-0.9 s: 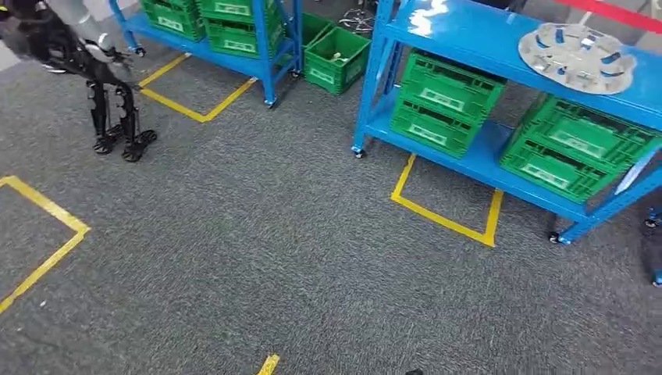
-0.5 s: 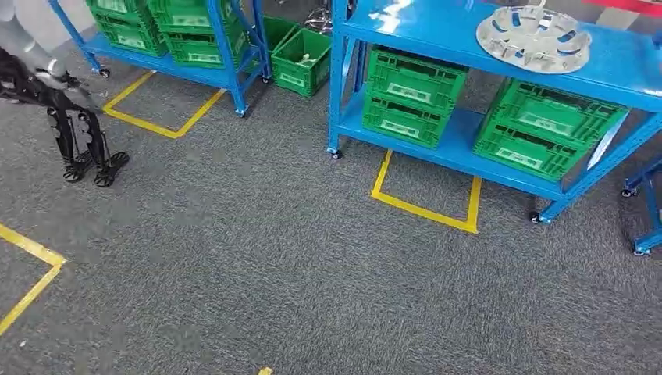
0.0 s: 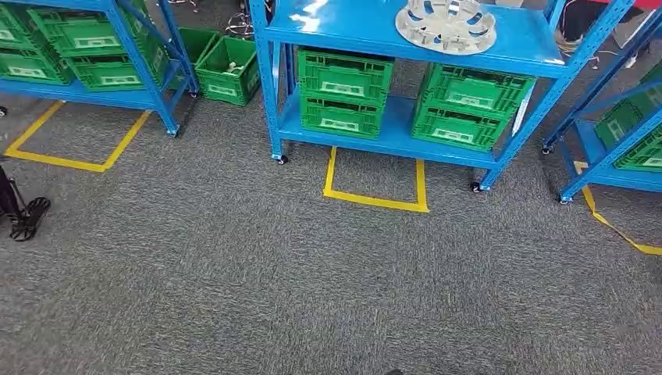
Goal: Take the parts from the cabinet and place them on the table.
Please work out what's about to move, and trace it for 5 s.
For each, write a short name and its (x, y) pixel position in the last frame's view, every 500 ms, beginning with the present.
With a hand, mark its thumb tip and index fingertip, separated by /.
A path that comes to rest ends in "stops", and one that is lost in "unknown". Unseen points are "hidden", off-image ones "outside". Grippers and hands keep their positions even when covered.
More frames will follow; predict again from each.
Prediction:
black tape roll: hidden hidden hidden hidden (645, 319) (653, 323) (657, 333) (660, 341) hidden hidden hidden
human hand: outside outside outside outside (637, 317)/(642, 301) (646, 321)/(648, 307) (652, 331)/(653, 316) (656, 341)/(657, 324) outside outside outside

